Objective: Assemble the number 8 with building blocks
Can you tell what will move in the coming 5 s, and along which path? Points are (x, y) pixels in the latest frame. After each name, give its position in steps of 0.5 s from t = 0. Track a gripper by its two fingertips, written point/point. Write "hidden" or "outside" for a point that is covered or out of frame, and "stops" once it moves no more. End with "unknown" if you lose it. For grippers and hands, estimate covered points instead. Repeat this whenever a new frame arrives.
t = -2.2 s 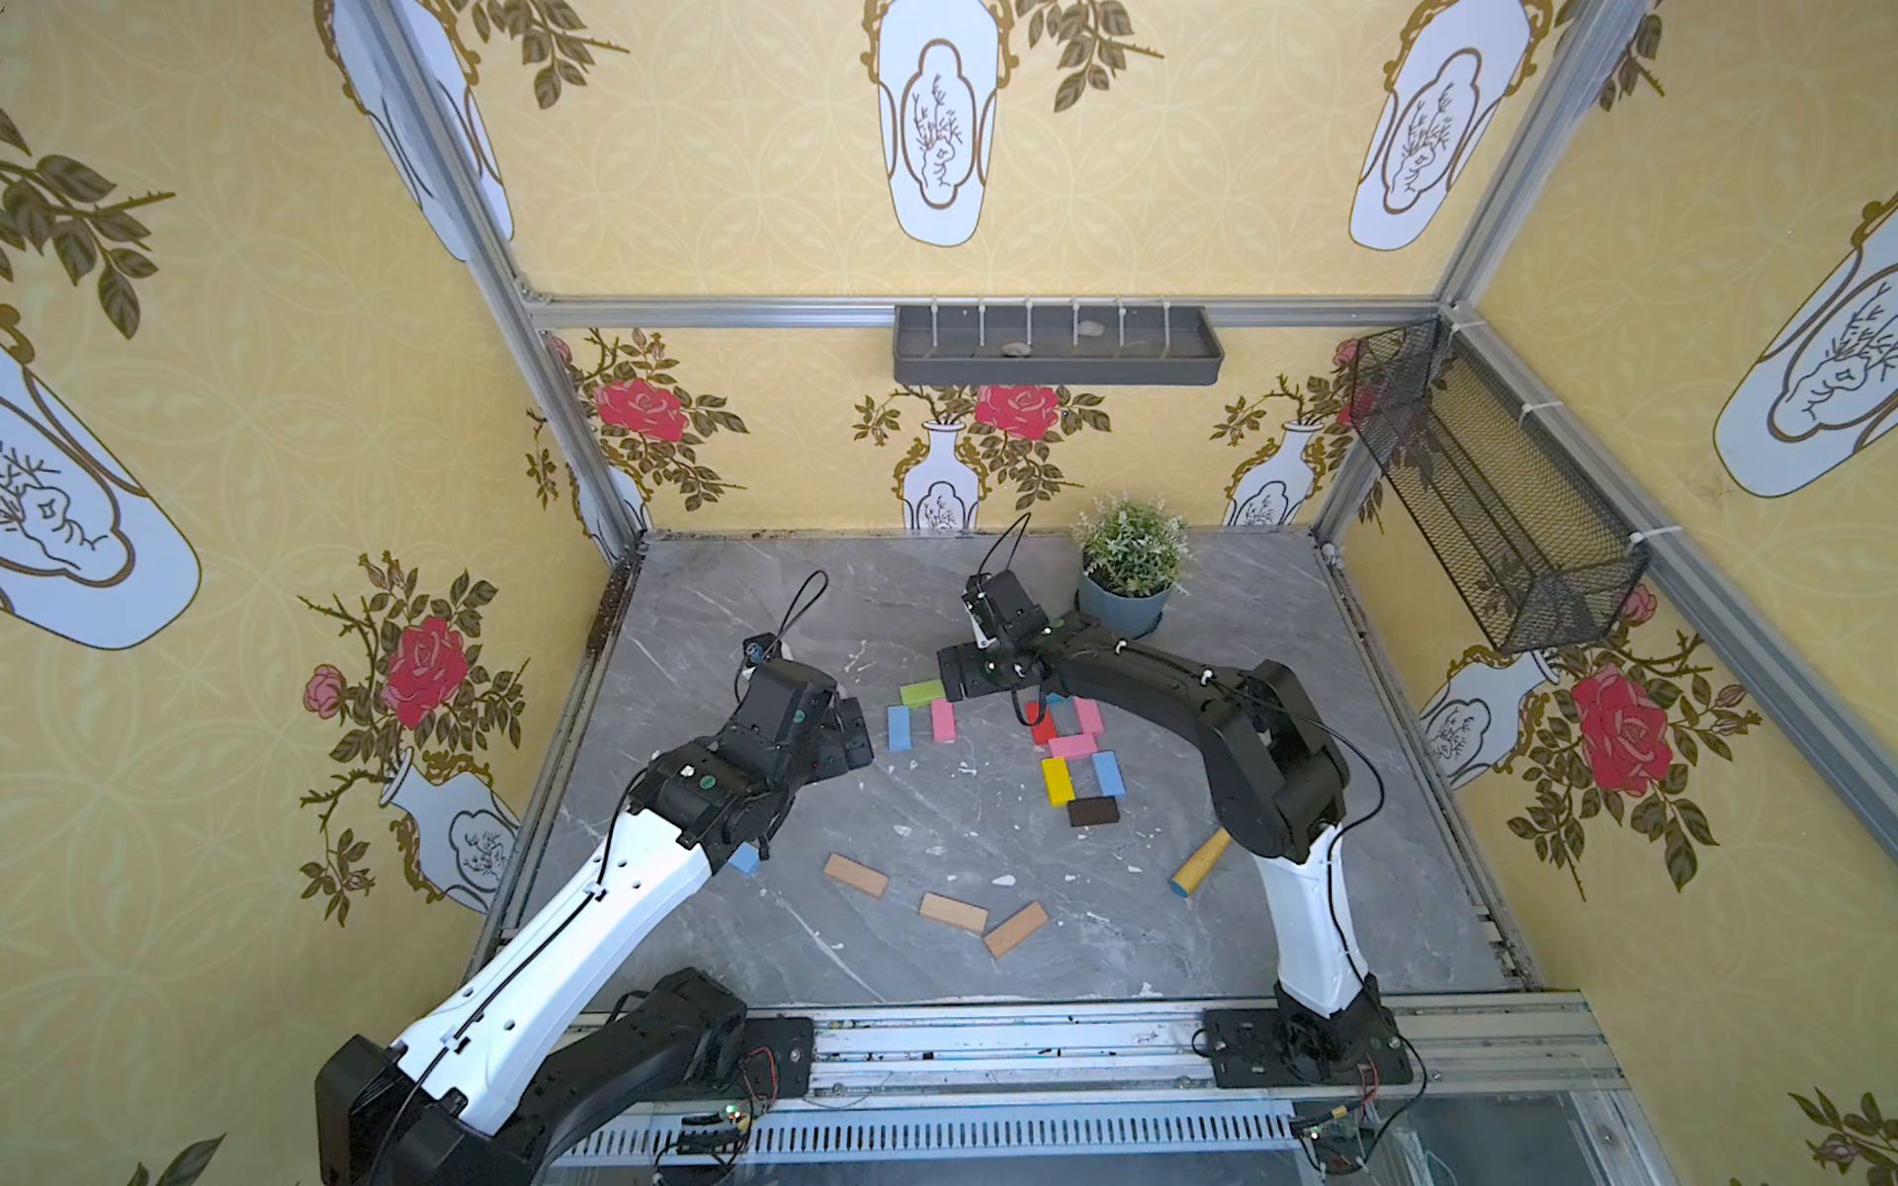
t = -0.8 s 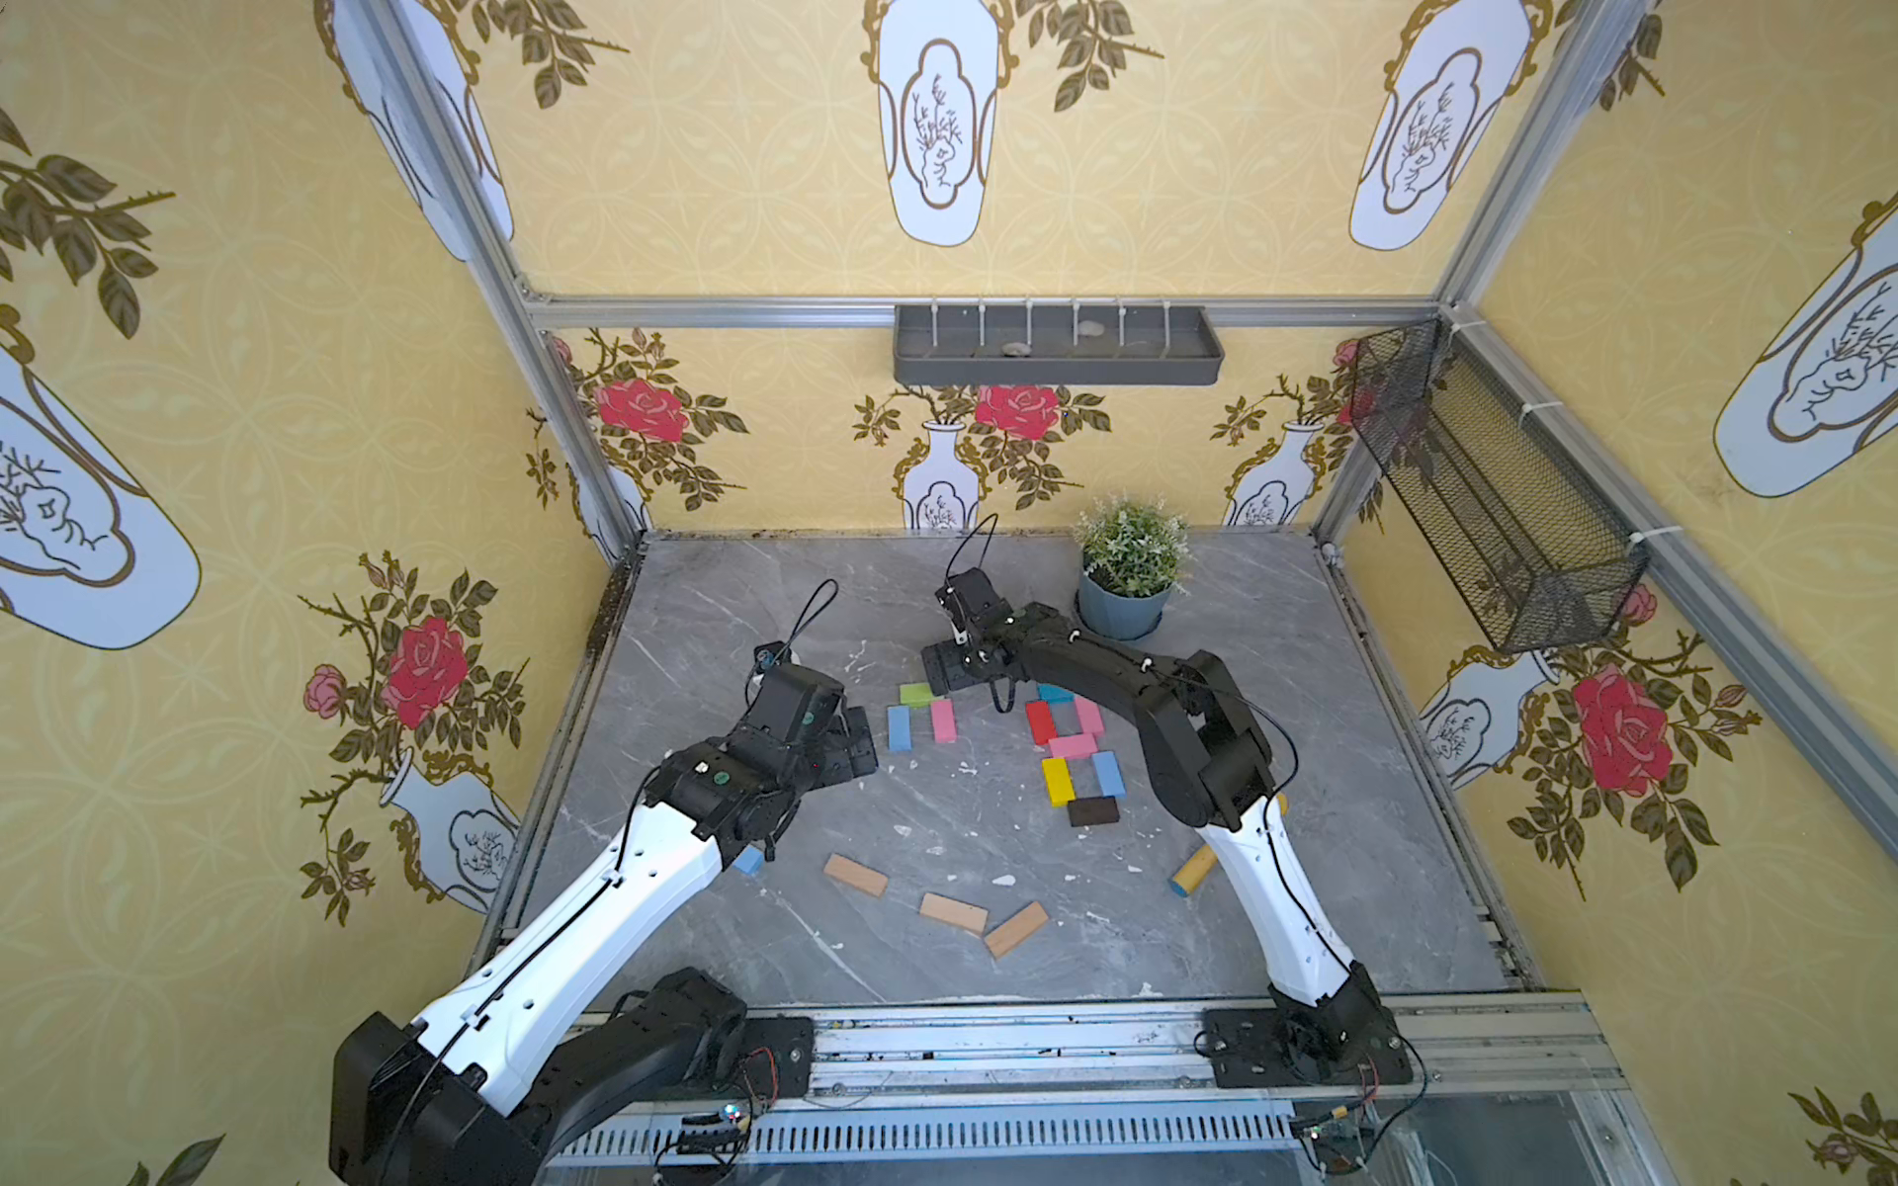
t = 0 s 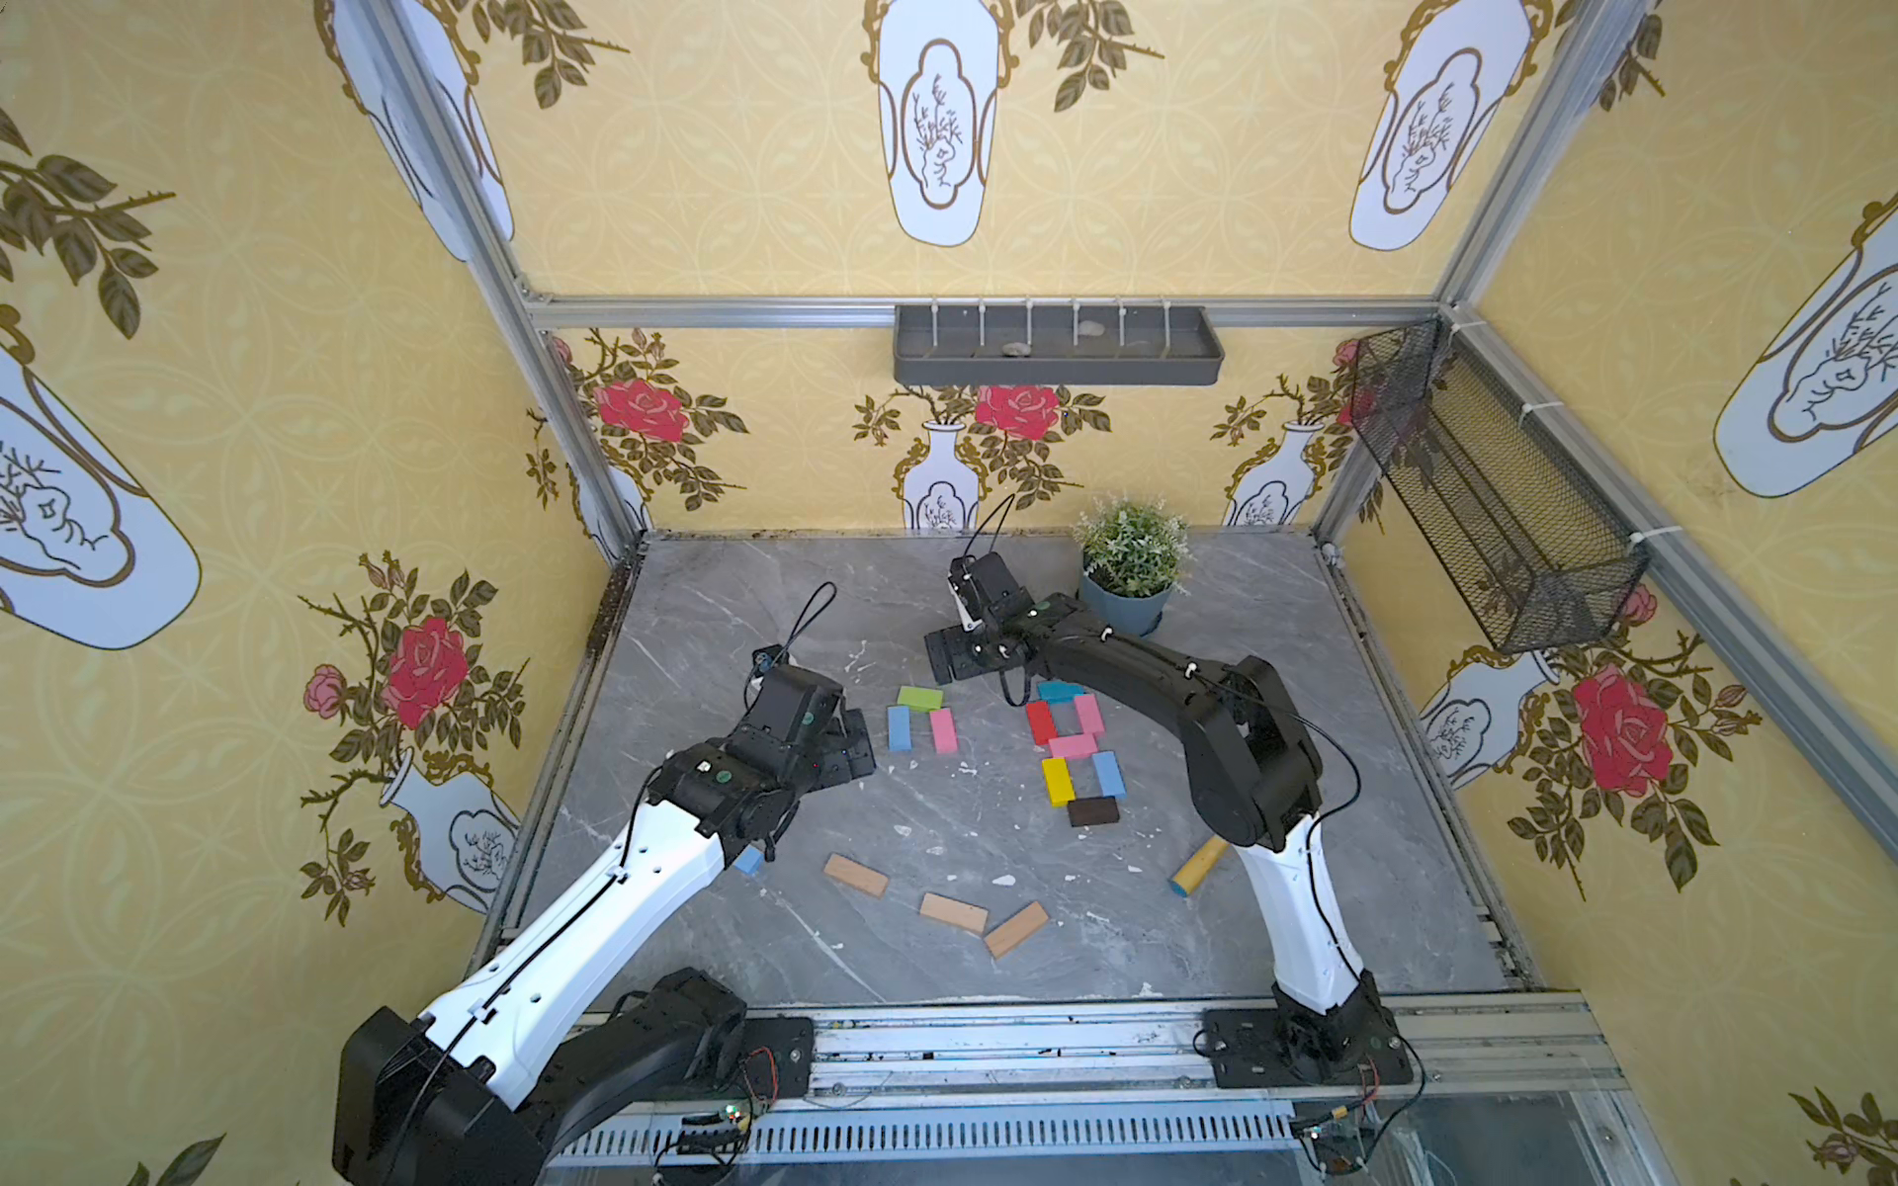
left gripper: (860, 715)/(872, 768) (852, 719)/(868, 770) (850, 720)/(866, 771) (851, 720)/(866, 771) (851, 720)/(868, 773) (853, 722)/(869, 774) (854, 723)/(869, 774) (852, 723)/(867, 774) (824, 744)/(842, 787) (780, 795)/(801, 824) (744, 836)/(777, 848)
right gripper: (928, 640)/(937, 682) (941, 685)/(943, 726) (932, 715)/(935, 757) (928, 729)/(934, 769) (929, 734)/(937, 773) (930, 734)/(937, 772) (930, 731)/(936, 770) (926, 719)/(933, 760) (942, 698)/(949, 741) (982, 691)/(988, 732) (999, 694)/(1005, 738)

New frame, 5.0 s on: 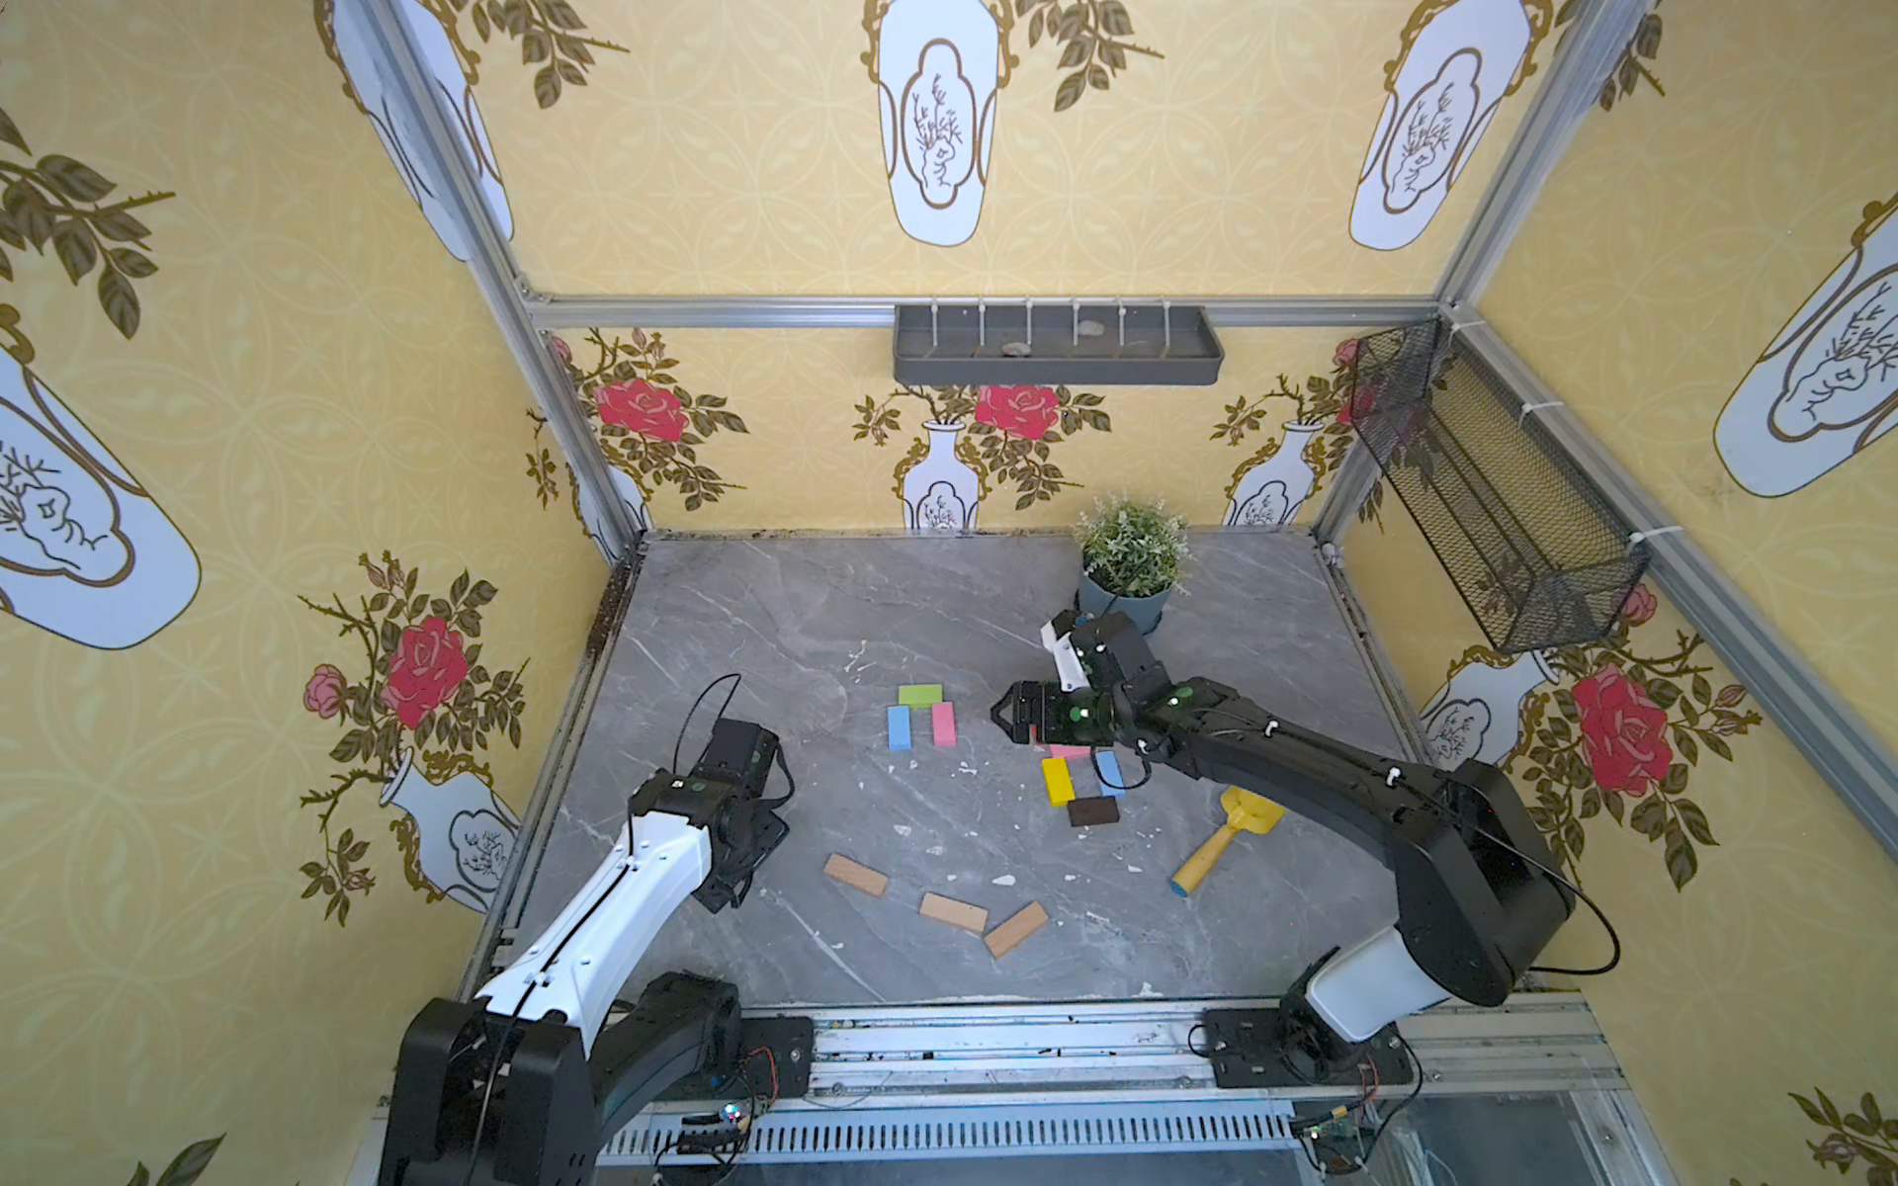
left gripper: (744, 836)/(777, 848) (738, 841)/(770, 851) (732, 845)/(762, 854) (823, 768)/(853, 774) (902, 777)/(934, 783) (918, 796)/(949, 804) (917, 808)/(949, 817) (904, 802)/(946, 813) (883, 763)/(907, 801) (860, 738)/(869, 795) (860, 741)/(869, 798)
right gripper: (999, 694)/(1005, 738) (1001, 692)/(1007, 735) (1002, 691)/(1008, 732) (1022, 690)/(1028, 735) (1057, 705)/(1065, 750) (1069, 719)/(1079, 765) (1070, 735)/(1083, 782) (1051, 762)/(1070, 810) (979, 792)/(1007, 832) (916, 815)/(952, 848) (910, 821)/(946, 854)

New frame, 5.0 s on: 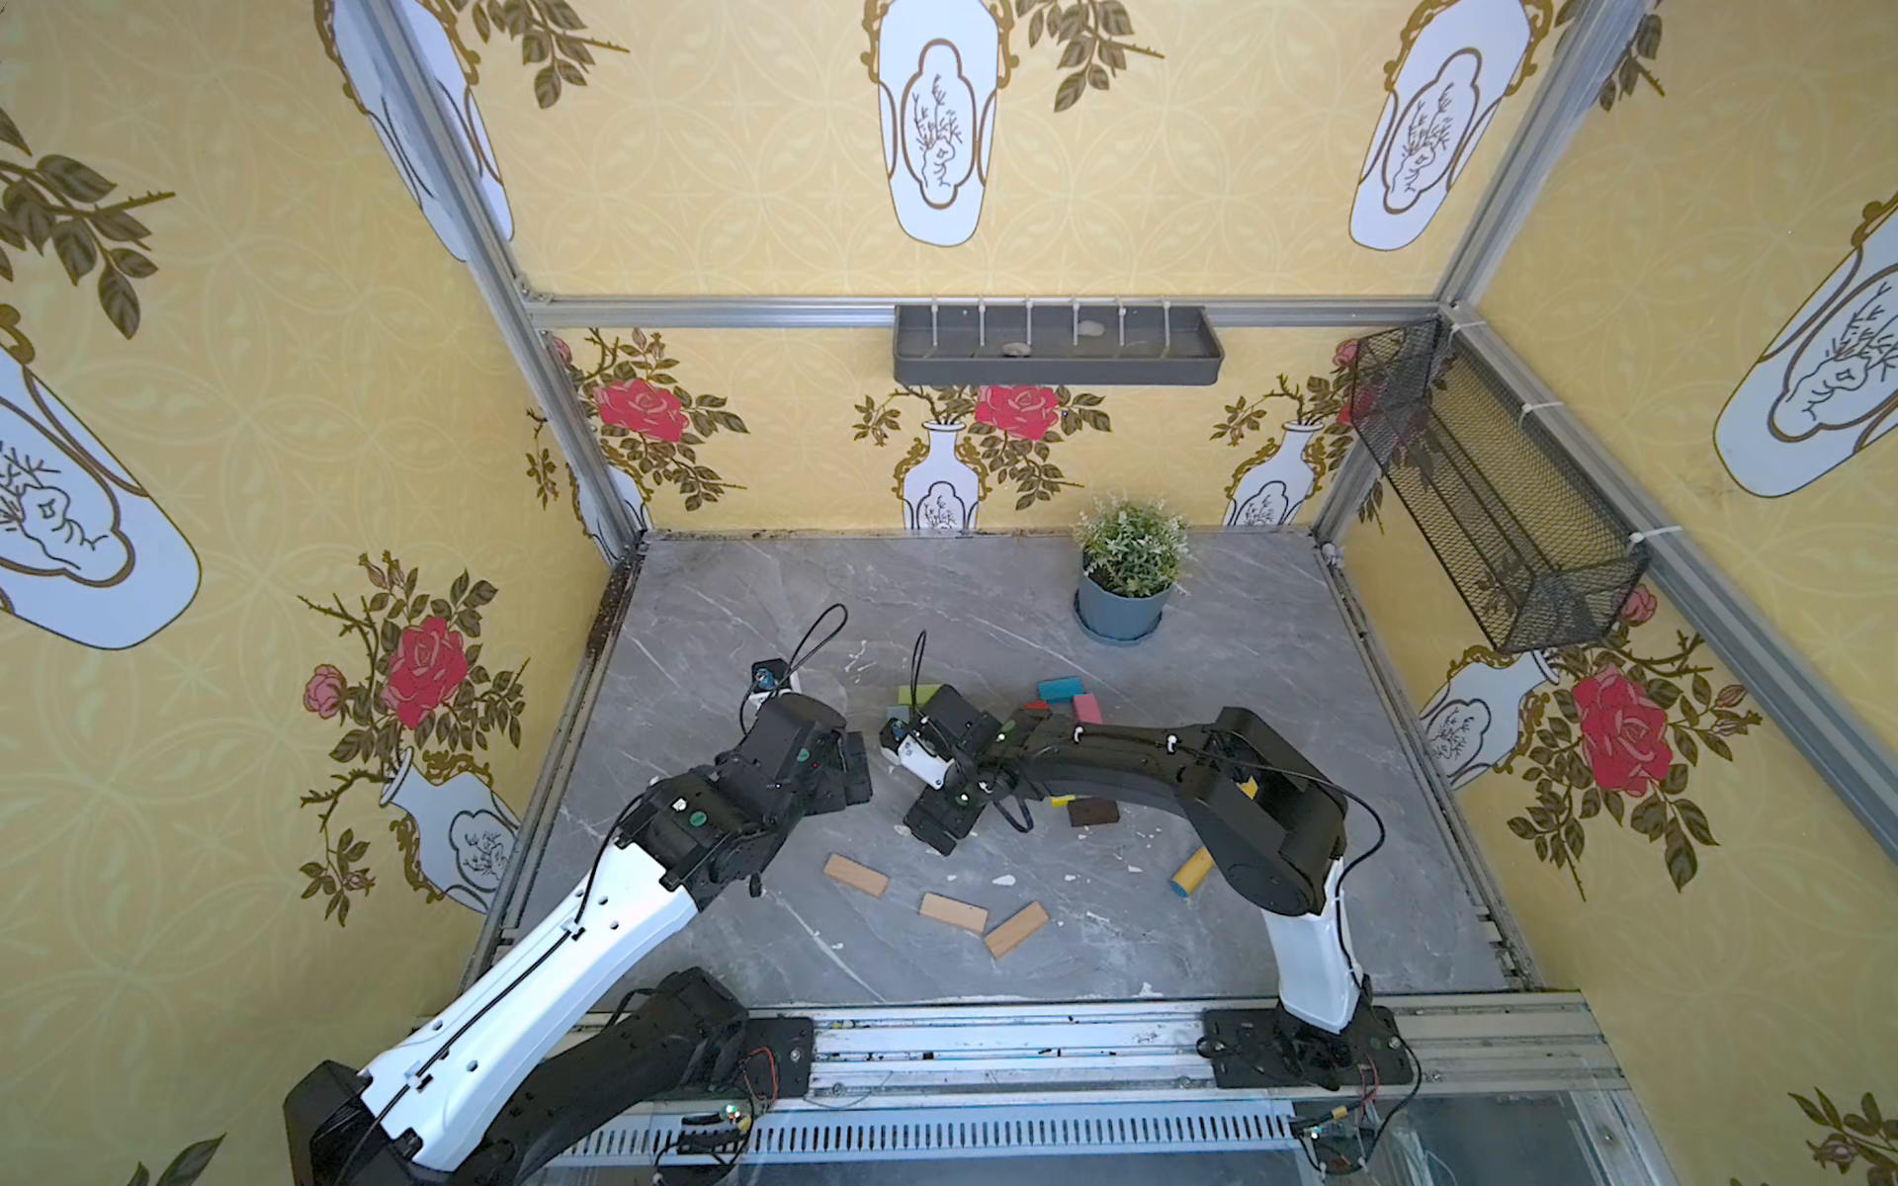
right gripper: (910, 821)/(946, 854) (914, 806)/(943, 833) (890, 765)/(905, 801) (890, 754)/(898, 788) stops

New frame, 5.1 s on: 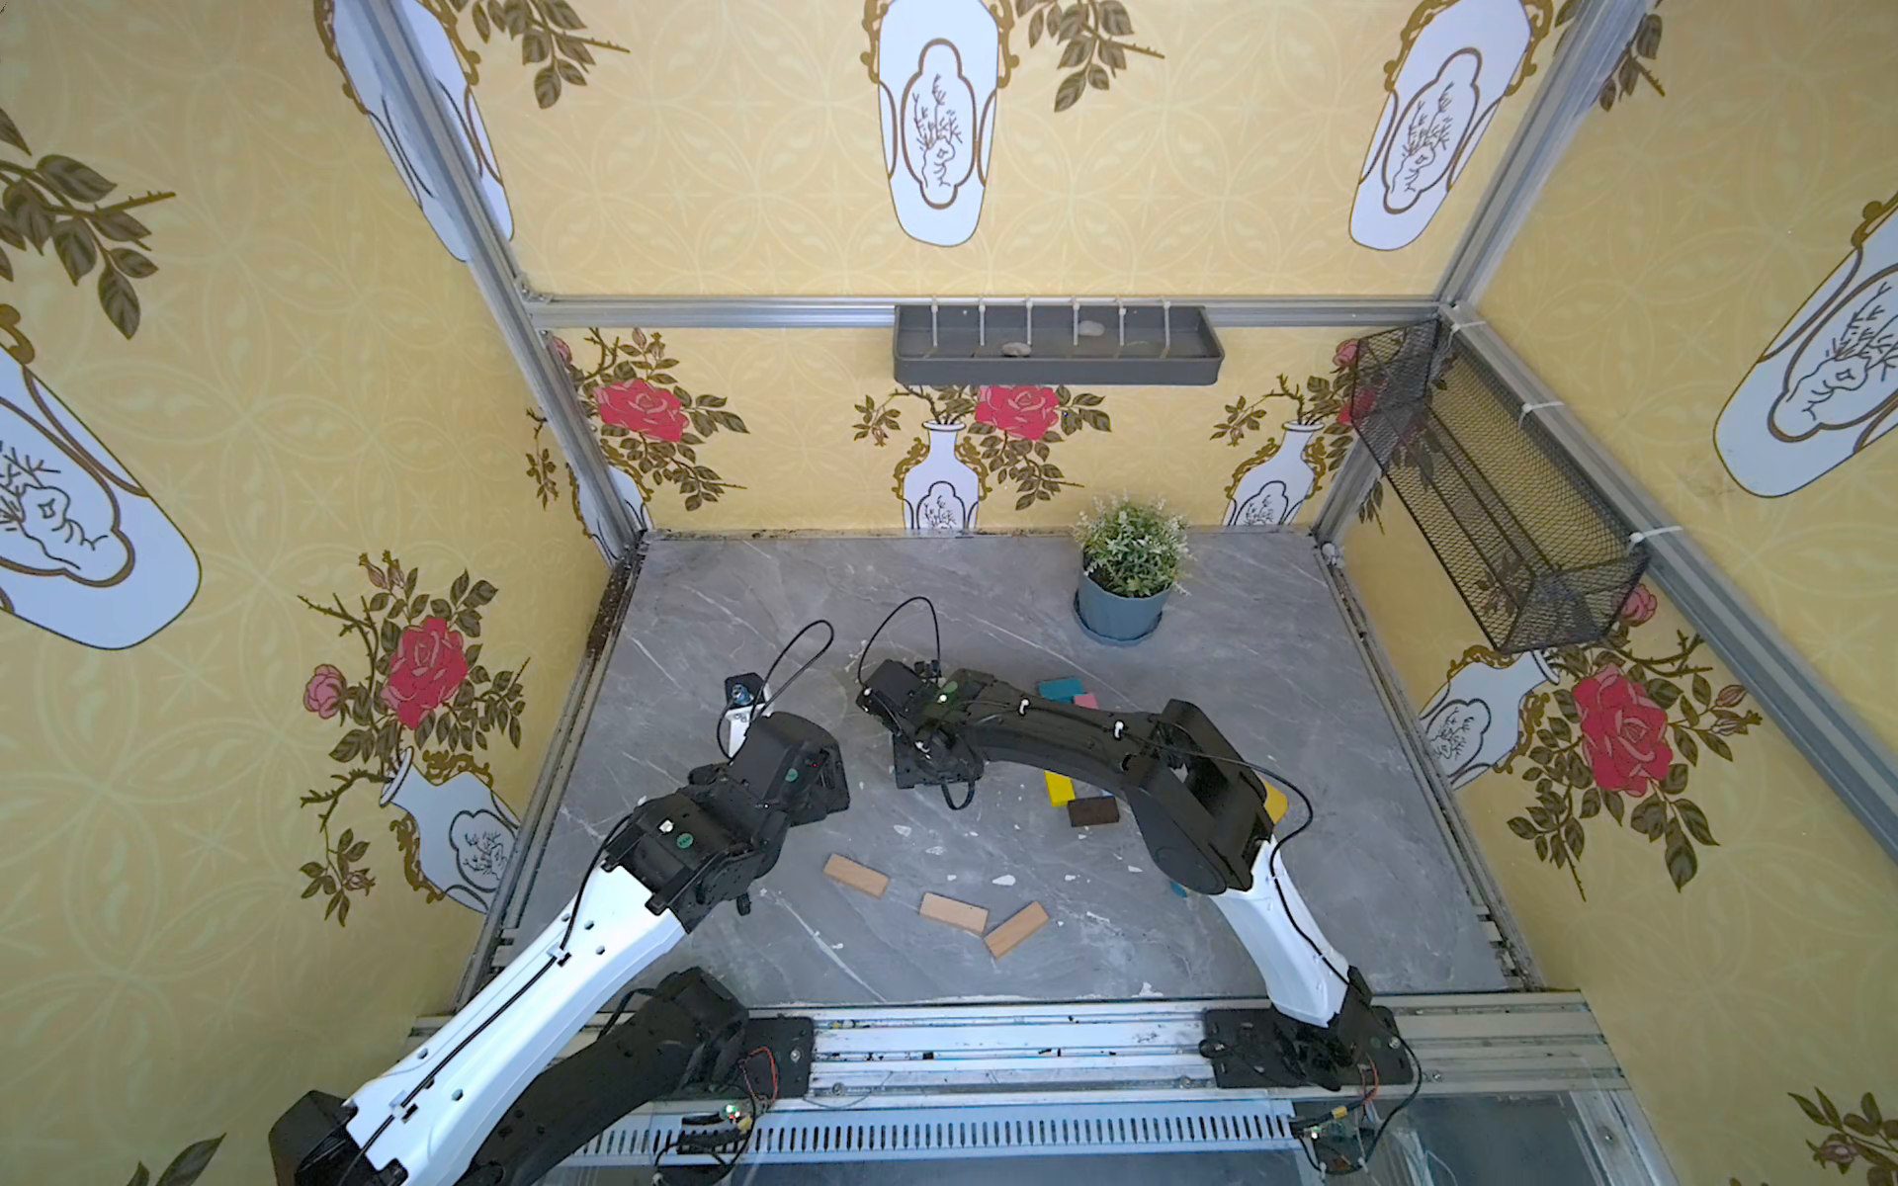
left gripper: (836, 753)/(848, 806) (834, 753)/(846, 806) (833, 753)/(845, 806) (836, 753)/(845, 806) (836, 753)/(847, 806) (836, 753)/(848, 806) (835, 753)/(847, 806) (836, 760)/(844, 812) (862, 797)/(852, 842) (896, 845)/(860, 881) (869, 869)/(839, 904)
right gripper: (896, 753)/(899, 786) (891, 751)/(894, 784) (887, 748)/(893, 780) (887, 745)/(893, 777) (887, 743)/(893, 775) (885, 739)/(891, 774) (878, 732)/(884, 774) (892, 725)/(897, 773) (963, 706)/(965, 755) (1029, 691)/(1029, 741) (1029, 691)/(1029, 741)

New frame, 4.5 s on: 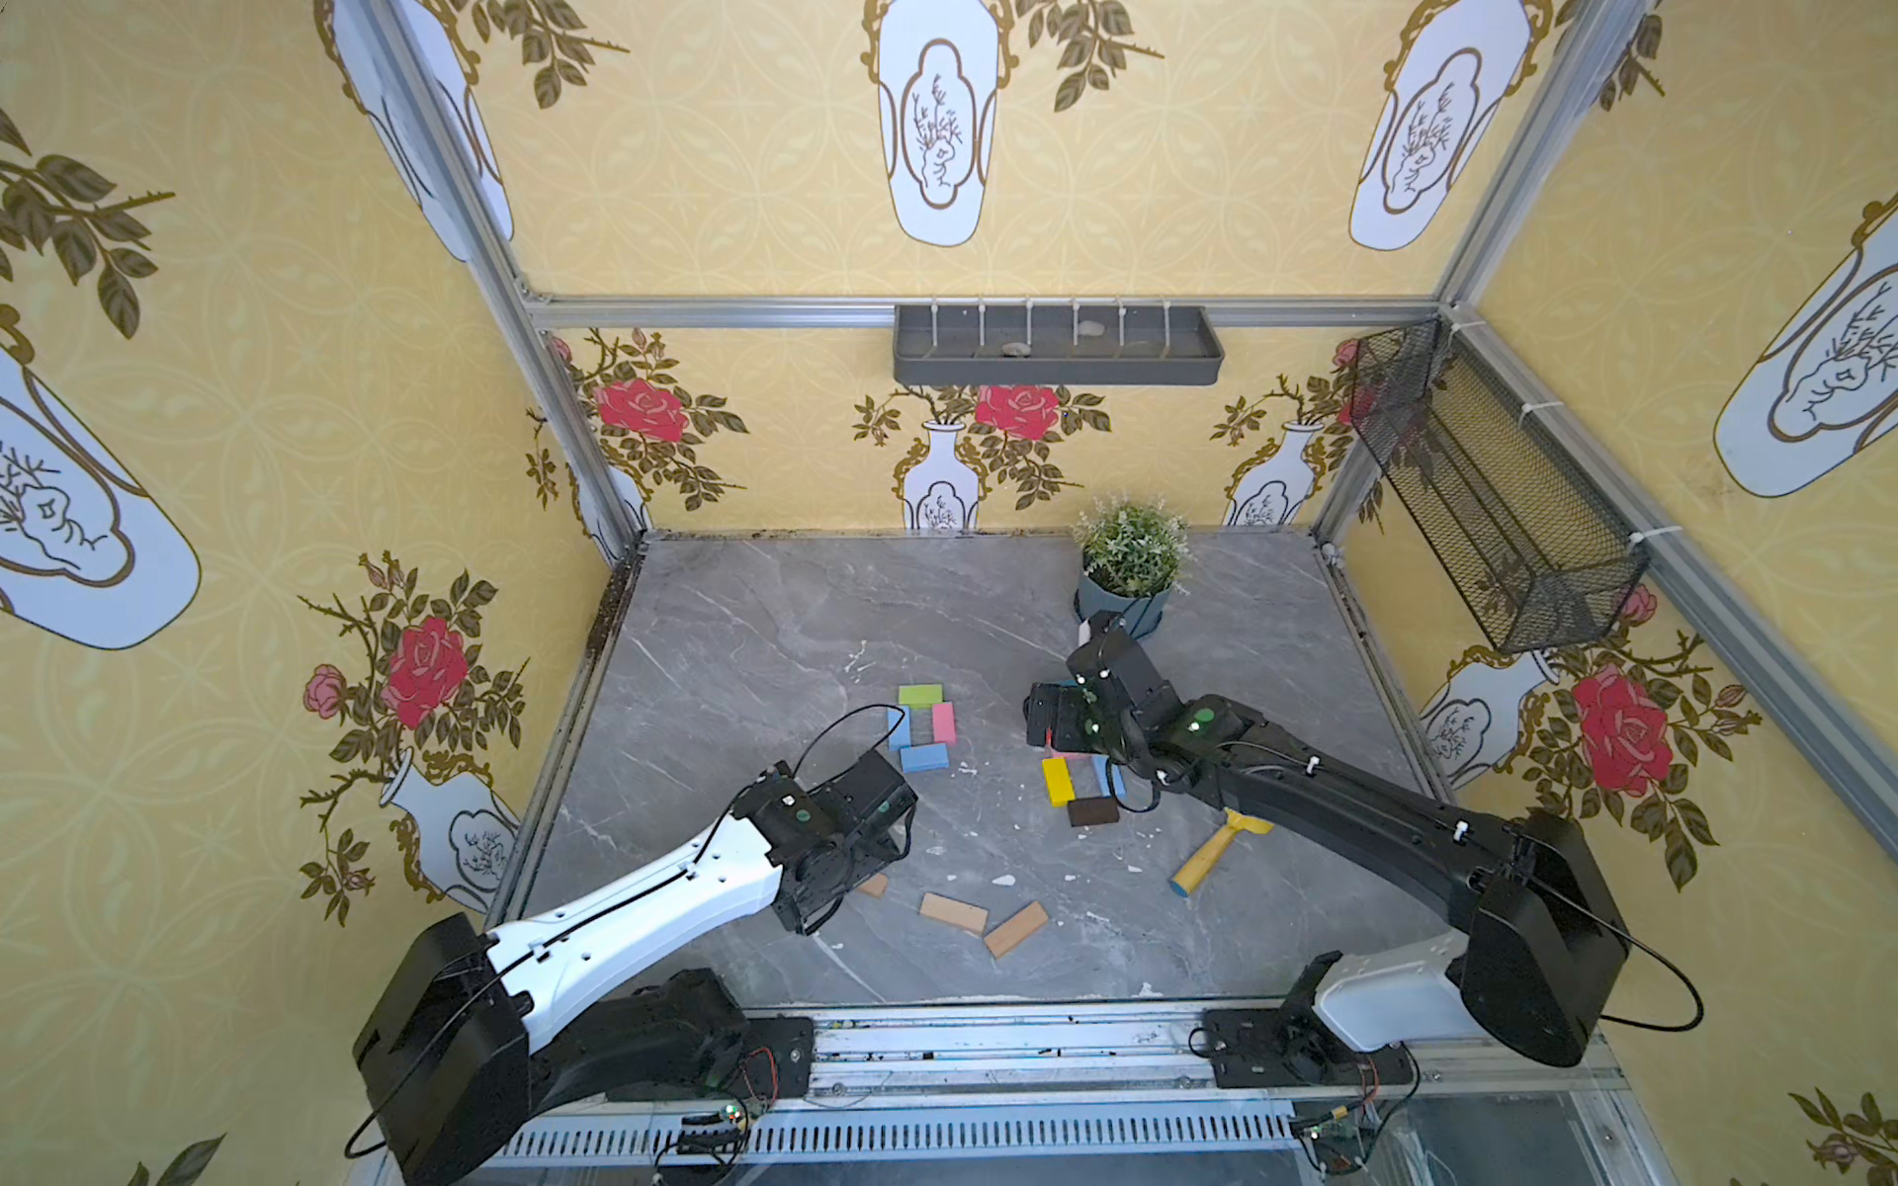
plain wooden block: (854, 875) (854, 875) (857, 875) (869, 860) (875, 857) (875, 857) (877, 857) (890, 843) (896, 824) (899, 810) (900, 805)
left gripper: (896, 845)/(860, 881) (869, 869)/(839, 904) (866, 872)/(842, 898) (884, 857)/(854, 878) (910, 830)/(857, 845) (903, 852)/(847, 860) (894, 859)/(857, 865) (907, 843)/(874, 849) (914, 824)/(882, 828) (916, 812)/(884, 815) (916, 806)/(884, 809)

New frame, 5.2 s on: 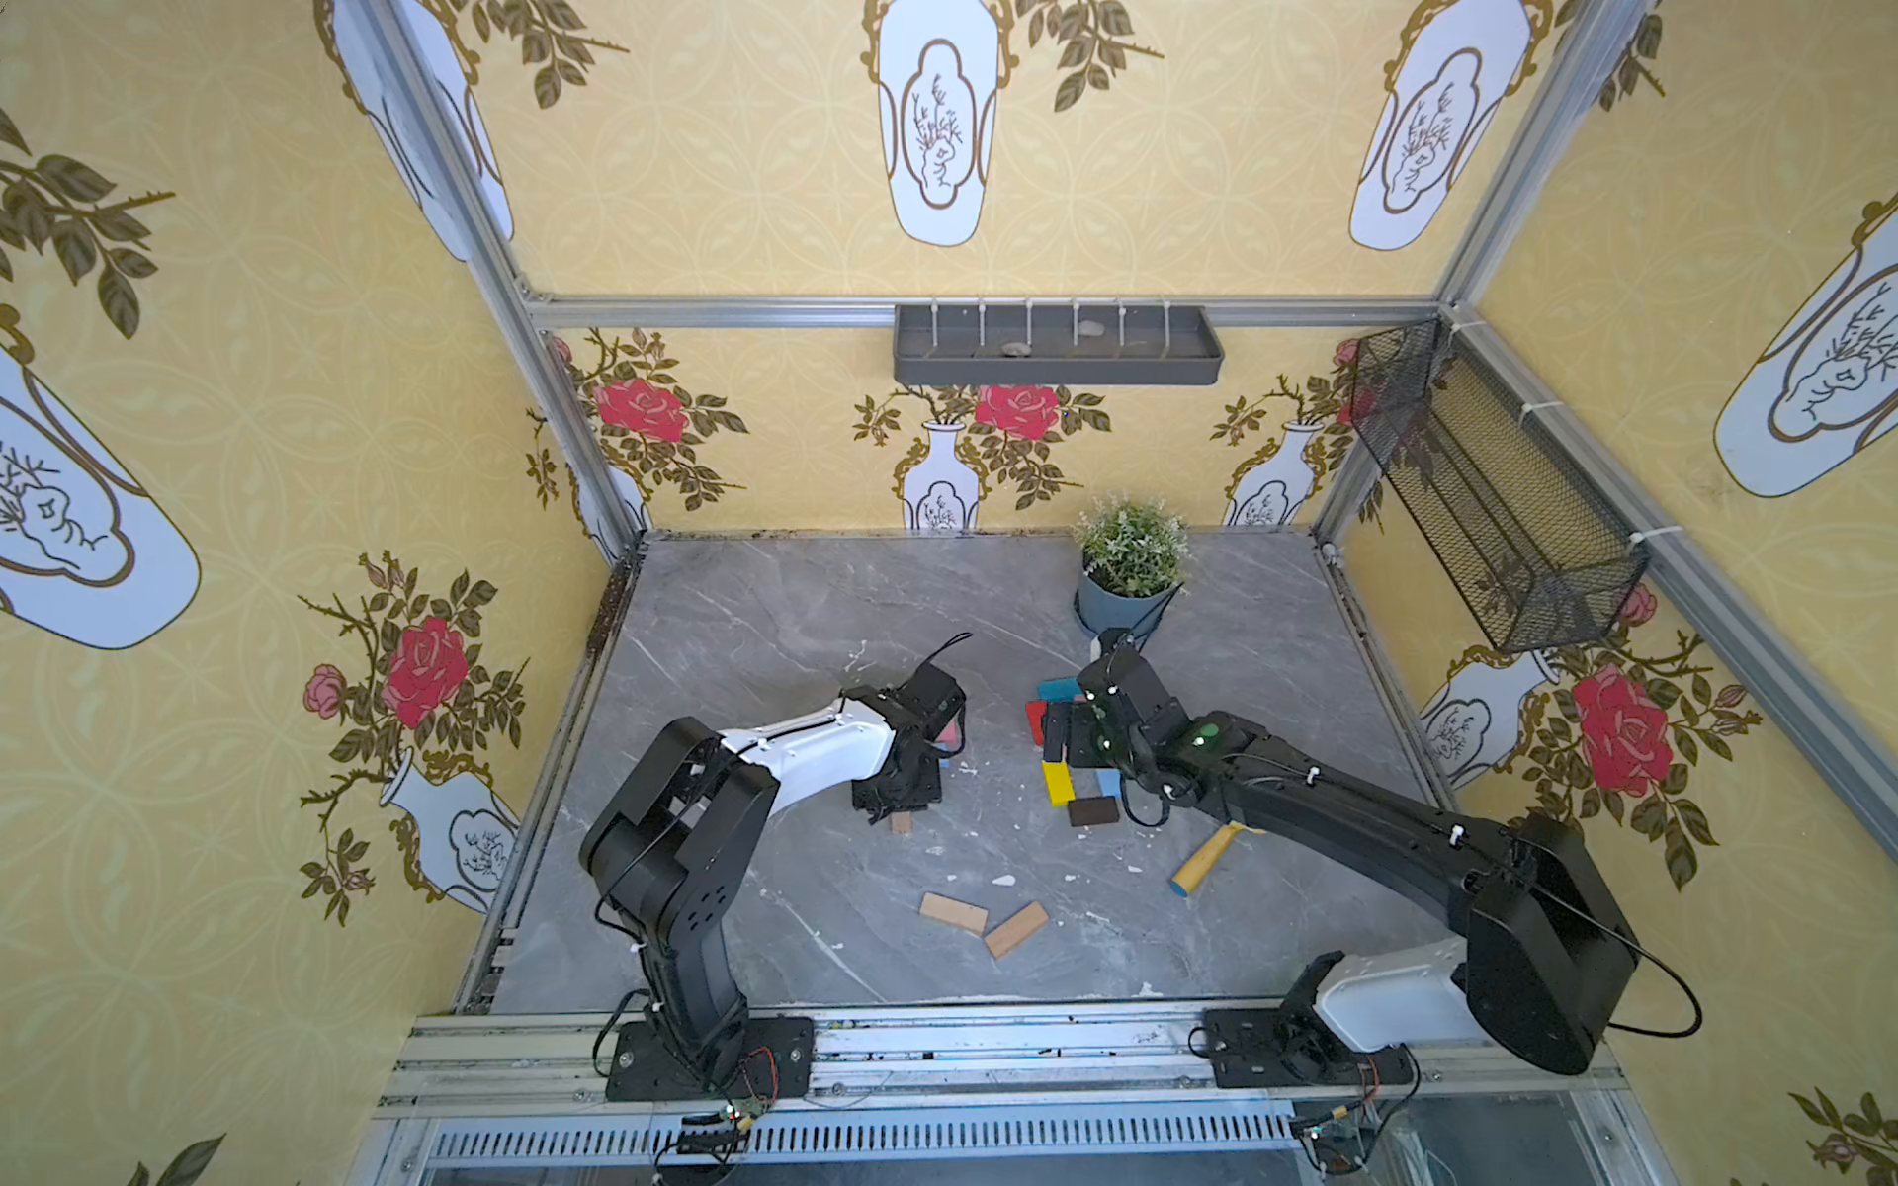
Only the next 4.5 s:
plain wooden block: (952, 910) (952, 910) (952, 910) (952, 910) (952, 910) (952, 910) (952, 910) (958, 895) (969, 870) (980, 844)
left gripper: (916, 804)/(884, 806) (916, 804)/(884, 806) (916, 801)/(884, 804) (922, 798)/(878, 801) (925, 792)/(872, 798) (910, 769)/(883, 795) (887, 754)/(884, 796) (877, 755)/(877, 799) stops
right gripper: (1044, 709)/(1044, 759) (1044, 709)/(1044, 759) (1044, 709)/(1044, 759) (1044, 709)/(1044, 759) (1041, 714)/(1044, 765) (977, 820)/(1004, 859) (939, 892)/(976, 924) (940, 894)/(976, 920) (949, 866)/(981, 886) (959, 839)/(986, 852)

